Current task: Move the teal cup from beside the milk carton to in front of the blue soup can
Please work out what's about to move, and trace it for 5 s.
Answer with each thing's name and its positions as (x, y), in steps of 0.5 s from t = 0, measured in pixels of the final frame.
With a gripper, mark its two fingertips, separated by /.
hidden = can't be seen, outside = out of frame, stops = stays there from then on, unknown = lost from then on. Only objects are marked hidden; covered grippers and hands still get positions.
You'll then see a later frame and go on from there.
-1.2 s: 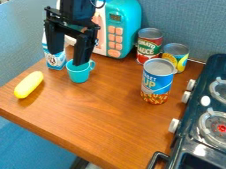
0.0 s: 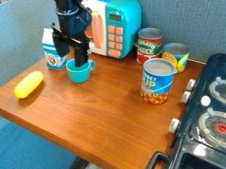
teal cup: (79, 71) (79, 71) (78, 71) (77, 71) (75, 68) (72, 65) (73, 70) (80, 93) (95, 131) (123, 118) (127, 117)
black robot gripper: (64, 55)/(81, 66) (68, 60)/(84, 69) (75, 67)/(91, 76) (79, 71)/(95, 80) (78, 68)/(89, 75) (76, 64)/(83, 68) (78, 69)/(82, 72) (86, 93)/(91, 96) (100, 131)/(105, 135) (128, 118)/(134, 122) (126, 93)/(139, 103)

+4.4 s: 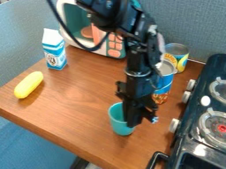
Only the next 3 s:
teal cup: (123, 119) (126, 118) (129, 116) stops
black robot gripper: (128, 123)/(133, 126) (126, 98)/(138, 107) (124, 74)/(143, 87) (87, 57)/(109, 71) (26, 45)/(48, 56) (21, 46)/(42, 56) (17, 47)/(36, 56)

